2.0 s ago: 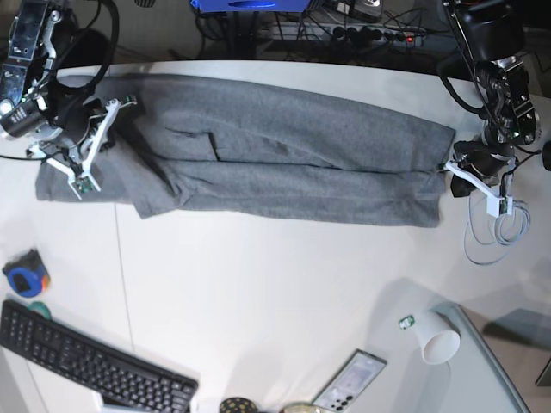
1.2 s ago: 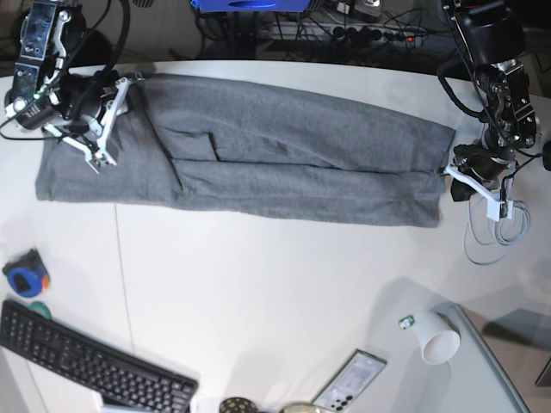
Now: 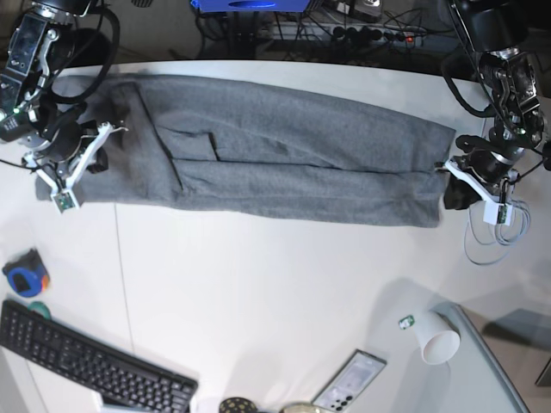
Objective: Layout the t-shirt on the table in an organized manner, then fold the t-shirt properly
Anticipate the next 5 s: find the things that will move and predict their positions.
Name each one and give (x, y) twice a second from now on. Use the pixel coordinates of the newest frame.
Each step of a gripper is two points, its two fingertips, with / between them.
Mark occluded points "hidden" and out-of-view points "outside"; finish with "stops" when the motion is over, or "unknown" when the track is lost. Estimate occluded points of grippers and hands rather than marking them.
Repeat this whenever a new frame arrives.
grey t-shirt: (239, 148) (239, 148) (239, 148) (239, 148) (239, 148) (239, 148) (239, 148) (241, 148) (247, 150) (238, 151) (213, 150)
robot's left gripper: (456, 206)/(445, 205) (474, 176)/(439, 184) (458, 182)/(422, 186) (446, 200)/(413, 205) (470, 182)/(440, 190) (455, 197)/(422, 202) (448, 188)/(418, 197) (417, 185)/(414, 186) (439, 188)/(436, 188) (383, 201)/(380, 201) (294, 194)/(290, 193)
robot's right gripper: (103, 173)/(102, 173) (110, 162)/(110, 162) (110, 162)/(110, 162) (111, 163)/(110, 163) (111, 163)/(110, 163) (111, 163)/(110, 163) (111, 163)/(110, 163) (109, 163)/(109, 163) (109, 170)/(108, 170) (108, 178)/(107, 179) (108, 180)/(107, 180)

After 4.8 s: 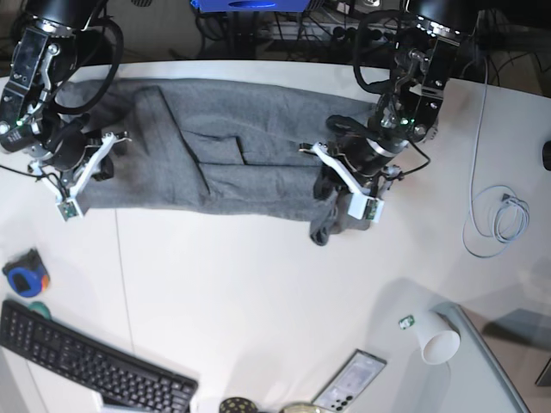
grey t-shirt: (217, 150) (206, 150) (198, 151) (198, 151) (198, 151) (198, 151) (198, 151) (198, 151) (198, 151) (198, 151) (214, 155)
robot's left gripper: (321, 196)/(318, 195) (271, 187)/(267, 186) (244, 181)/(240, 179) (245, 175)/(242, 173) (241, 173)/(237, 171) (245, 169)/(225, 158) (224, 166)/(202, 146) (313, 172)/(313, 172) (326, 167)/(326, 167) (313, 184)/(313, 184) (276, 185)/(276, 185)
robot's right gripper: (108, 180)/(107, 180) (108, 181)/(107, 181) (107, 182)/(106, 183) (110, 184)/(109, 184) (110, 186)/(109, 186) (110, 186)/(109, 186) (109, 185)/(109, 185) (174, 211)/(174, 211) (227, 199)/(226, 200) (195, 227)/(194, 227) (44, 168)/(14, 159)

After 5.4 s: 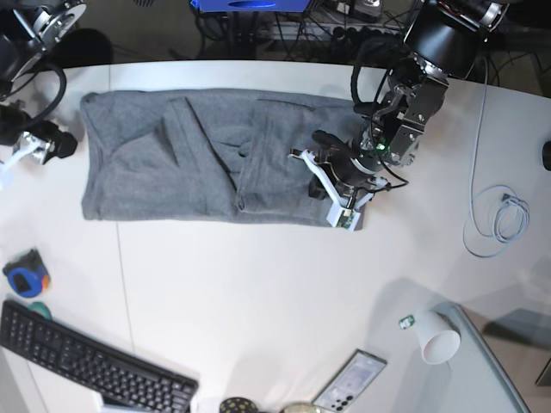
grey t-shirt: (227, 158) (227, 158) (227, 158) (225, 158) (223, 156) (217, 157) (203, 159) (194, 159) (196, 157) (203, 155) (209, 154)
robot's left gripper: (314, 194)/(314, 194) (367, 190)/(367, 190) (395, 177)/(395, 177) (362, 177)/(362, 177) (360, 167)/(360, 167) (349, 165)/(349, 165) (303, 161)/(302, 161) (267, 158)/(267, 158) stops
robot's right gripper: (70, 157)/(49, 143) (99, 171)/(78, 158) (131, 172)/(109, 161) (131, 168)/(111, 158) (126, 166)/(111, 159) (124, 159)/(122, 159) (103, 184)/(101, 184) (147, 191)/(144, 192) (184, 179)/(182, 180) (197, 166)/(194, 167) (222, 158)/(220, 159)

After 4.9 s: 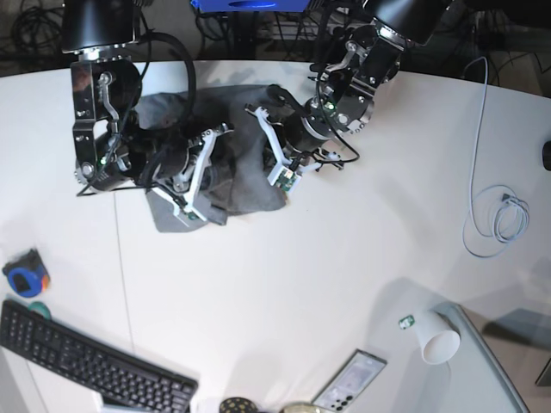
robot's left gripper: (267, 160)/(267, 160) (324, 163)/(324, 163) (430, 146)/(430, 146) (474, 144)/(474, 144) (472, 142)/(472, 142) (468, 143)/(468, 143) (376, 174)/(376, 174) (279, 185)/(279, 185) (287, 169)/(287, 169) (288, 189)/(288, 189) (253, 187)/(253, 187)
robot's right gripper: (222, 158)/(220, 159) (241, 152)/(212, 161) (289, 139)/(261, 155) (191, 203)/(189, 203) (236, 175)/(235, 175) (269, 213)/(269, 213) (186, 232)/(186, 232) (156, 232)/(155, 232) (159, 233)/(159, 233) (163, 241)/(163, 241) (176, 218)/(176, 218)

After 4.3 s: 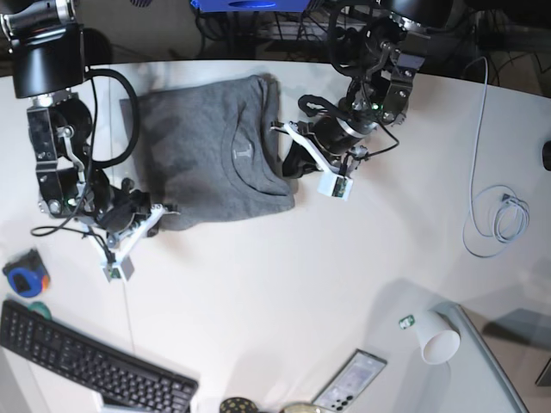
grey t-shirt: (206, 152) (206, 152) (206, 152) (206, 152) (199, 162) (197, 164) (197, 164) (196, 165) (193, 168) (192, 172) (255, 181)
robot's left gripper: (288, 172)/(288, 172) (252, 207)/(252, 206) (256, 189)/(256, 189) (256, 189)/(256, 189) (256, 189)/(256, 189) (281, 209)/(281, 209) (253, 204)/(235, 198) (268, 164)/(224, 149) (259, 168)/(220, 162) (251, 175)/(247, 174) (291, 205)/(288, 201)
robot's right gripper: (155, 236)/(154, 236) (170, 215)/(170, 215) (171, 226)/(170, 226) (161, 235)/(160, 235) (153, 235)/(152, 235) (135, 248)/(135, 248) (119, 218)/(119, 218) (119, 210)/(119, 210) (115, 210)/(114, 210) (101, 214)/(101, 214) (87, 213)/(86, 213)

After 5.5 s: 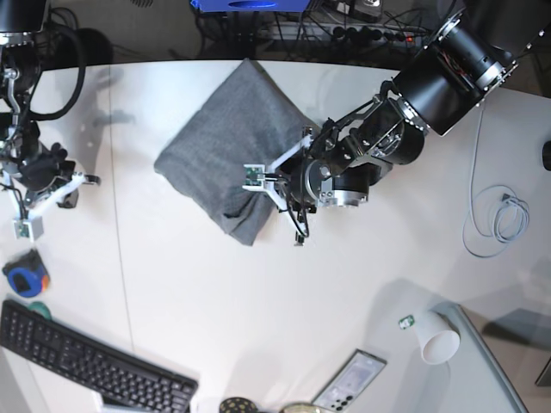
grey t-shirt: (242, 151) (262, 167) (247, 158) (238, 153) (240, 156) (243, 159) (244, 164) stops
robot's left gripper: (280, 185)/(280, 180) (282, 220)/(283, 215) (261, 207)/(263, 202) (228, 211)/(230, 206) (243, 210)/(245, 205) (245, 215)/(247, 210) (232, 229)/(241, 206) (216, 254)/(228, 225) (249, 274)/(249, 274) (306, 220)/(306, 219) (318, 204)/(318, 204)
robot's right gripper: (70, 210)/(70, 210) (79, 205)/(78, 205) (67, 198)/(66, 198) (80, 175)/(80, 175) (80, 177)/(80, 177) (80, 179)/(80, 179) (83, 172)/(82, 172) (82, 176)/(82, 176) (83, 175)/(82, 175) (82, 180)/(82, 180) (82, 183)/(82, 183)

